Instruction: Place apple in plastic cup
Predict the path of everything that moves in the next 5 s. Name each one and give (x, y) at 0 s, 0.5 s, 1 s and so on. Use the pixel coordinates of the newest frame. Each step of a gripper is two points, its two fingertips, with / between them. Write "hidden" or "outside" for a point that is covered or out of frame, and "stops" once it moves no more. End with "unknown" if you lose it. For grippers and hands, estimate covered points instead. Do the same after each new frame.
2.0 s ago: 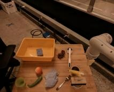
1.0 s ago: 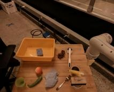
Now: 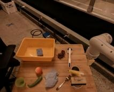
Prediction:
robot's right gripper: (88, 66)/(86, 55) (84, 63)/(81, 52) (72, 60)/(68, 50) (60, 62)/(55, 52) (60, 62)/(55, 52) (57, 62)/(51, 53) (46, 64)/(39, 55) (42, 68)/(34, 61) (42, 69)/(33, 62) (41, 69)/(32, 63) (40, 72)/(31, 66)

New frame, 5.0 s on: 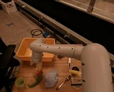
red-orange apple: (39, 71) (39, 71) (39, 71) (39, 71) (36, 71) (31, 69) (22, 70) (19, 72) (18, 72) (16, 76) (17, 80)
robot's right gripper: (40, 72)/(31, 66) (40, 73)/(32, 68) (41, 74)/(33, 69) (41, 75)/(34, 71) (38, 74)/(36, 73) (34, 71)/(33, 70) (23, 73)/(22, 73) (20, 75)/(19, 75) (19, 75)/(18, 75) (17, 80)/(16, 80) (20, 84)/(14, 83)

